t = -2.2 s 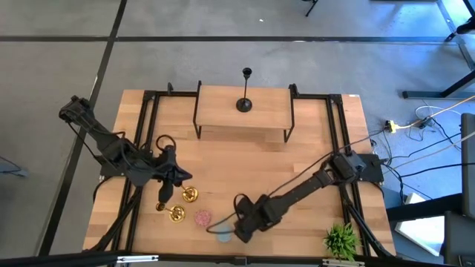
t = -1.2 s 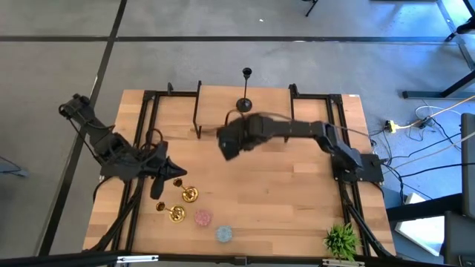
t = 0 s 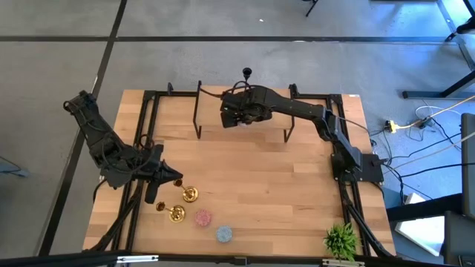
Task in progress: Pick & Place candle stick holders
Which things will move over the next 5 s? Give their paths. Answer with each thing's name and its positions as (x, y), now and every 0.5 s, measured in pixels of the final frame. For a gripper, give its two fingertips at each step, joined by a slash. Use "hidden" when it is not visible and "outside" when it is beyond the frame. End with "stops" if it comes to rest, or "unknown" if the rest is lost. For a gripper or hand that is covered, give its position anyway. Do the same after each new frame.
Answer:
robot's left gripper: (183, 176)/(183, 177) (183, 177)/(183, 177) (182, 178)/(182, 178) (182, 178)/(182, 178) (182, 178)/(182, 178) (182, 178)/(182, 178) (182, 178)/(182, 179) (182, 178)/(182, 178) (182, 176)/(182, 176) (180, 166)/(180, 166) (180, 164)/(180, 164)
robot's right gripper: (236, 121)/(250, 118) (236, 120)/(251, 118) (237, 119)/(251, 116) (236, 121)/(251, 118) (235, 121)/(252, 118) (235, 119)/(252, 116) (237, 111)/(255, 108) (239, 110)/(257, 104) (241, 156)/(256, 143) (263, 224)/(276, 207) (249, 230)/(263, 213)

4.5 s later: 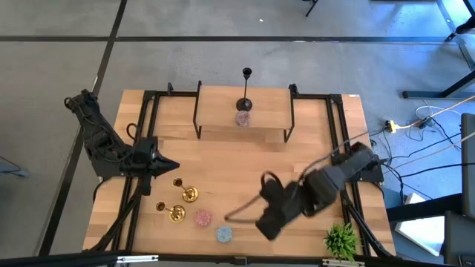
gold candlestick holder: (186, 190) (186, 190) (186, 190) (186, 190) (186, 190) (186, 190) (184, 191) (187, 186) (210, 170) (245, 150) (268, 125)
robot's left gripper: (180, 166)/(180, 166) (180, 164)/(180, 164) (181, 163)/(181, 163) (179, 167)/(179, 167) (179, 166)/(179, 167) (179, 166)/(179, 166) (179, 166)/(179, 166) (175, 158)/(175, 158) (175, 158)/(175, 158) (174, 154)/(174, 154) (173, 145)/(173, 145)
robot's right gripper: (263, 224)/(276, 207) (249, 230)/(263, 213) (210, 205)/(222, 190) (185, 191)/(195, 176) (179, 195)/(187, 180) (178, 196)/(185, 185) (180, 188)/(182, 186) (183, 184)/(183, 183) (198, 156)/(199, 155) (244, 122)/(246, 121) (269, 141)/(270, 140)

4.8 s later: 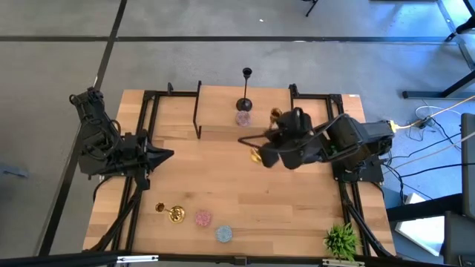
gold candlestick holder: (266, 137) (270, 108) (275, 78) (279, 57) (280, 68) (281, 78) (279, 79) (277, 81) stops
robot's left gripper: (174, 153)/(174, 153) (172, 125)/(172, 125) (174, 109)/(174, 109) stops
robot's right gripper: (266, 132)/(267, 131) (273, 109)/(274, 108) (284, 63)/(285, 62) (274, 54)/(275, 53) (278, 61)/(279, 60) (281, 74)/(281, 73) (279, 76)/(280, 75) (275, 79)/(275, 78) stops

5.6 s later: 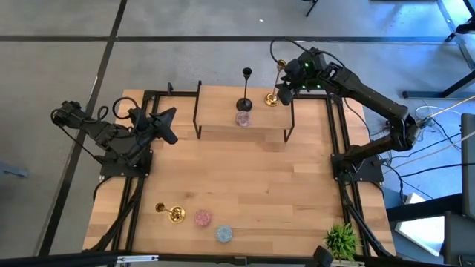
robot's left gripper: (176, 108)/(176, 108) (176, 108)/(176, 108) (183, 116)/(183, 117) (187, 128)/(187, 128) (188, 137)/(188, 137) (189, 140)/(189, 140) (194, 150)/(194, 150) (196, 155)/(196, 155) (192, 151)/(193, 151) stops
robot's right gripper: (275, 86)/(281, 79) (288, 97)/(294, 89) (287, 140)/(288, 133) (273, 187)/(273, 178) (256, 213)/(258, 202) (243, 226)/(245, 209) (228, 248)/(229, 231) (221, 251)/(219, 234) (217, 241)/(216, 226) (220, 237)/(219, 221) (224, 244)/(223, 227)

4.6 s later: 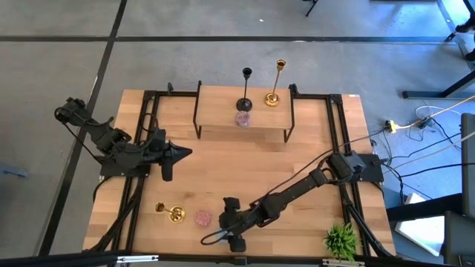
blue patterned candle tin: (224, 234) (225, 236) (226, 237) (228, 226) (225, 217) hidden hidden hidden hidden hidden hidden
robot's right gripper: (220, 237)/(219, 221) (225, 245)/(223, 228) (226, 247)/(224, 229) (234, 229)/(236, 213) (226, 223)/(229, 207) (221, 222)/(223, 204) (219, 226)/(222, 206) (221, 224)/(222, 204) (222, 223)/(224, 204) (223, 225)/(224, 205) (221, 225)/(222, 209)

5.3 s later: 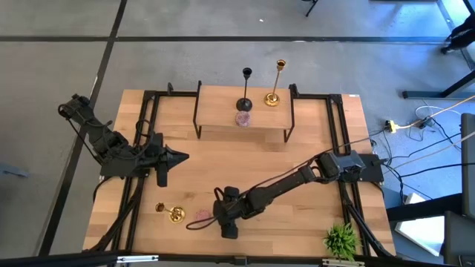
blue patterned candle tin: hidden hidden hidden hidden hidden hidden (253, 115) (265, 110) (276, 120) (277, 113) (277, 113)
robot's left gripper: (189, 156)/(189, 156) (189, 156)/(189, 156) (189, 155)/(189, 155) (188, 158)/(188, 158) (187, 158)/(187, 158) (187, 155)/(187, 155) (185, 147)/(185, 147) (183, 140)/(183, 140) (182, 137)/(182, 137) stops
robot's right gripper: (220, 224)/(221, 208) (222, 220)/(225, 206) (224, 198)/(229, 184) (232, 179)/(237, 165) (246, 172)/(251, 156) (247, 153)/(251, 138) (255, 122)/(260, 107) (262, 119)/(266, 105) (275, 129)/(279, 115) (275, 122)/(281, 110) (273, 122)/(282, 111)

